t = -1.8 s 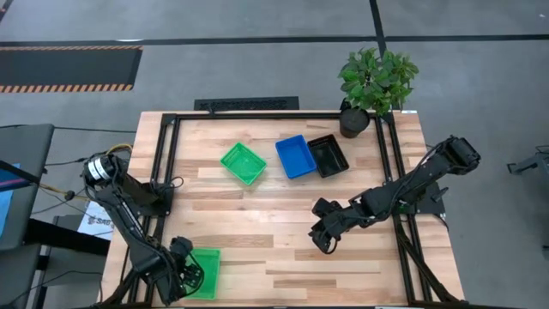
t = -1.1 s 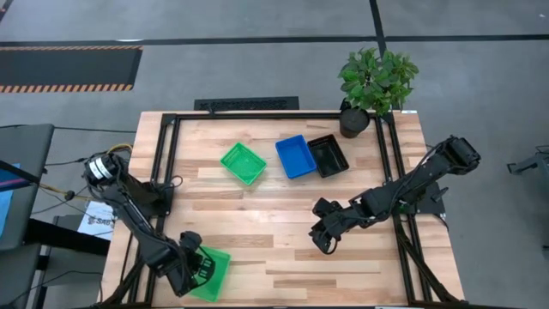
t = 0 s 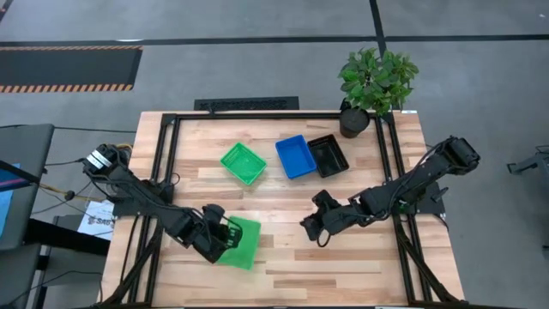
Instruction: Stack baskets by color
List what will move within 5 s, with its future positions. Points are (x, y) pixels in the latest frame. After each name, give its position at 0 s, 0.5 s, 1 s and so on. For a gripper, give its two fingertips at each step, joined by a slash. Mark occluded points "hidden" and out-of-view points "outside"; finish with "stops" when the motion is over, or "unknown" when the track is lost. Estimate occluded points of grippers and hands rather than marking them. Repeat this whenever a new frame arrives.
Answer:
green plastic basket: (239, 242) (257, 219) (261, 214) (262, 212) (262, 211) (266, 212) (270, 213) (270, 207) (258, 171) (250, 152) (247, 158)
robot's left gripper: (231, 233)/(231, 233) (248, 211)/(248, 211) (250, 205)/(250, 205) (252, 204)/(252, 204) (252, 203)/(252, 203) (253, 202)/(253, 202) (258, 202)/(258, 202) (251, 206)/(260, 210) (222, 187)/(230, 193) (212, 181)/(217, 188) (207, 179)/(212, 185)
robot's right gripper: (300, 226)/(304, 222) (286, 214)/(293, 210) (276, 215)/(284, 209) (276, 211)/(283, 206) (276, 215)/(284, 210) (275, 209)/(282, 204) (280, 205)/(281, 204) (280, 201)/(280, 200) (267, 150)/(268, 150) (250, 141)/(250, 141) (250, 149)/(250, 149)

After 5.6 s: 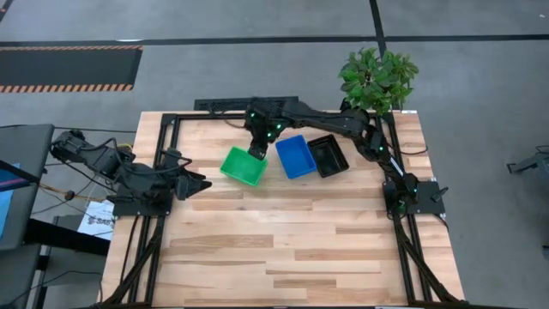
robot's left gripper: (206, 177)/(212, 183) (208, 164)/(211, 169) (184, 139)/(182, 155) (179, 149)/(173, 164) (200, 171)/(190, 184) (206, 179)/(197, 193) (208, 179)/(202, 195) (210, 179)/(205, 195) (210, 176)/(207, 192) (210, 174)/(208, 189) (212, 178)/(212, 194)
robot's right gripper: (250, 151)/(255, 143) (284, 123)/(287, 112) (374, 124)/(373, 109) (376, 152)/(373, 141) (372, 163)/(367, 153) (356, 179)/(351, 169) (349, 179)/(346, 169) (344, 183)/(342, 173) stops

